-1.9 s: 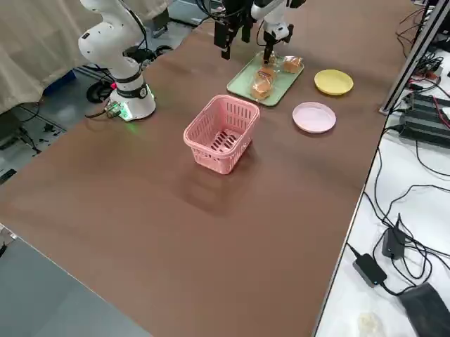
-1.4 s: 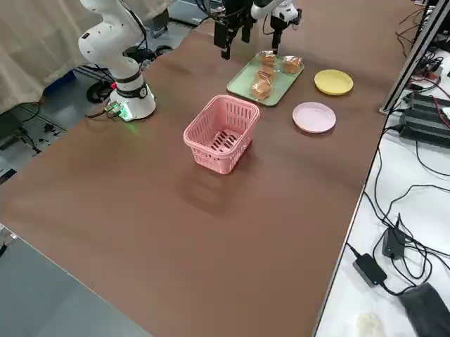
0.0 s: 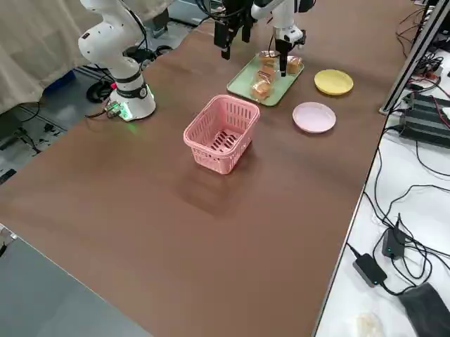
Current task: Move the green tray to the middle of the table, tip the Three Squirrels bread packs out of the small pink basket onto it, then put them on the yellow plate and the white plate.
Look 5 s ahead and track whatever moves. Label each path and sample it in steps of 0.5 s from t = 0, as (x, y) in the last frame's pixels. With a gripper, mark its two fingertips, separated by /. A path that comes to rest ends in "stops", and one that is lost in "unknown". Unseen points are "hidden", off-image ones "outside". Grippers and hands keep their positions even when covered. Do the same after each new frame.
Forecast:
wrapped bread pack: (265, 75) (265, 75) (264, 74) (260, 74) (256, 73) (252, 72) (250, 72) stops
robot's left gripper: (283, 76)/(284, 66) (278, 81)/(279, 70) (275, 81)/(276, 70) (269, 81)/(270, 71) (264, 79)/(265, 68) (254, 78)/(256, 67) (250, 78)/(252, 67) (248, 77)/(251, 66) (258, 77)/(259, 66) (259, 66)/(260, 56) (237, 68)/(242, 58)

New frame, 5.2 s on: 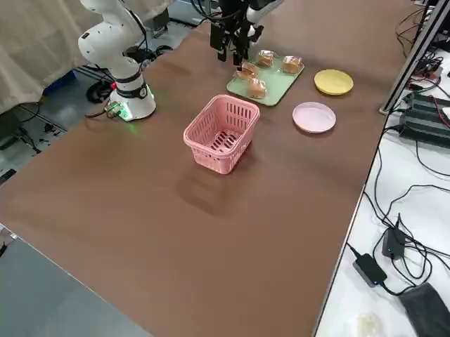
wrapped bread pack: (257, 88) (257, 88) (257, 88) (258, 89) (259, 90) (262, 90) (265, 90) stops
robot's left gripper: (241, 70)/(246, 60) (250, 71)/(259, 61) (245, 77)/(254, 67) (251, 83)/(260, 74) (253, 85)/(262, 76) (259, 86)/(268, 77) (263, 87)/(272, 78) (262, 81)/(269, 71) (255, 77)/(261, 66) (252, 78)/(258, 67) (245, 78)/(252, 67)

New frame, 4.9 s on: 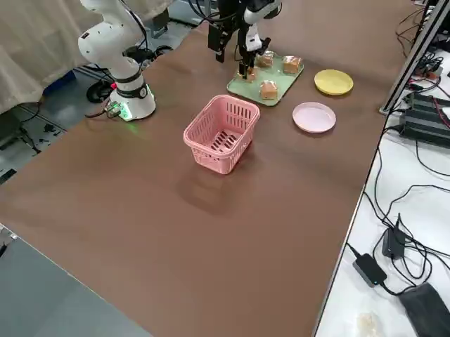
wrapped bread pack: (246, 74) (246, 74) (246, 74) (246, 75) (247, 76) (244, 80) (242, 82) stops
robot's left gripper: (245, 78)/(252, 67) (245, 78)/(252, 68) (248, 74)/(258, 64) (242, 77)/(253, 67) (243, 80)/(252, 71) (243, 82)/(251, 75) (243, 85)/(250, 78) (252, 79)/(259, 71) (291, 44)/(298, 34) outside outside
robot's right gripper: (221, 60)/(241, 45) (221, 60)/(241, 45) (221, 60)/(240, 45) (221, 60)/(240, 45) (220, 61)/(239, 46) (219, 61)/(239, 46) (220, 61)/(239, 46) (220, 61)/(240, 45) (227, 57)/(245, 42) (254, 55)/(266, 40) (282, 71)/(287, 57)

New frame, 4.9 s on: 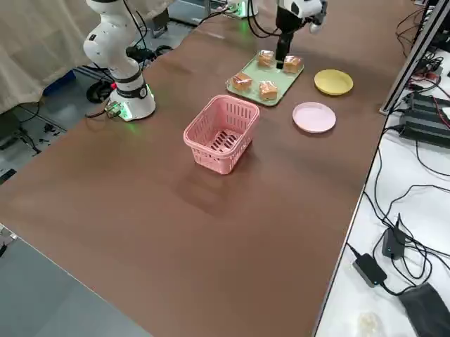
wrapped bread pack: (268, 91) (268, 91) (268, 91) (268, 91) (268, 91) (268, 91) (269, 91) (273, 91) (290, 89) (299, 98) (309, 106)
robot's left gripper: outside outside outside (315, 30)/(316, 25) (310, 54)/(310, 47) (308, 56)/(308, 49) (291, 63)/(293, 54) (291, 63)/(294, 54) (290, 67)/(294, 58) (291, 70)/(294, 62) (300, 63)/(302, 57)
robot's right gripper: (280, 68)/(285, 53) (285, 83)/(286, 69) (275, 92)/(275, 80) (268, 90)/(267, 78) (270, 93)/(269, 81) (269, 95)/(268, 83) (269, 93)/(269, 85) (274, 91)/(273, 84) (289, 90)/(290, 83) (311, 90)/(312, 83) (316, 107)/(317, 100)

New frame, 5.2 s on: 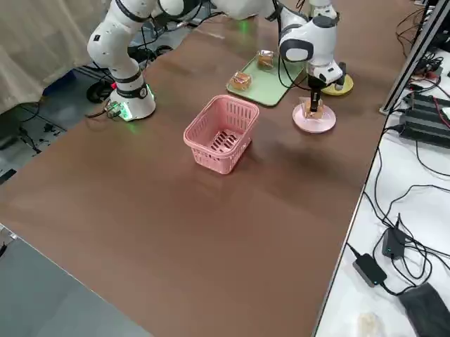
wrapped bread pack: (240, 81) (240, 81) (240, 81) (240, 81) (240, 81) (240, 81) (241, 82) (242, 82) (243, 82) (249, 81) (259, 78)
robot's left gripper: (308, 56)/(310, 50) (324, 56)/(324, 51) (337, 64)/(337, 60) (340, 73)/(340, 69) (340, 78)/(340, 72) (333, 72)/(332, 64) (301, 64)/(305, 53) (271, 59)/(279, 50) (266, 59)/(274, 50) (264, 63)/(272, 55) (267, 64)/(273, 58)
robot's right gripper: (314, 110)/(315, 103) (312, 112)/(313, 104) (313, 106)/(315, 92) (283, 82)/(288, 69) (251, 73)/(259, 63) (243, 77)/(252, 67) (237, 79)/(245, 70) (239, 87)/(247, 77) (240, 88)/(248, 79) (243, 86)/(248, 80) (258, 83)/(264, 76)

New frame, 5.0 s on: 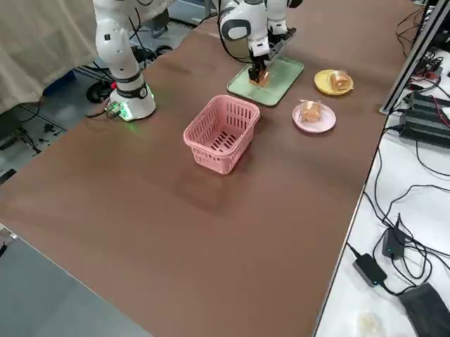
wrapped bread pack: (259, 78) (280, 83) (302, 88) (312, 96) (313, 100) (314, 102) (315, 103) stops
wrapped bread pack: (266, 58) hidden hidden (336, 41) (339, 48) (343, 60) (345, 67) (345, 71) stops
robot's left gripper: (267, 64)/(273, 58) (279, 57)/(284, 51) (312, 38)/(314, 35) (331, 45)/(330, 42) (349, 53)/(347, 50) (350, 61)/(348, 58) (350, 66)/(348, 63) (349, 68)/(347, 65) (349, 71)/(346, 67) (349, 71)/(345, 66) (352, 65)/(348, 60)
robot's right gripper: (258, 83)/(264, 76) (288, 77)/(294, 70) (309, 87)/(314, 80) (313, 100)/(317, 93) (314, 103)/(317, 96) (313, 107)/(316, 100) (315, 107)/(317, 101) (313, 110)/(318, 99) (316, 105)/(322, 92) (310, 80)/(318, 67) (268, 54)/(282, 39)

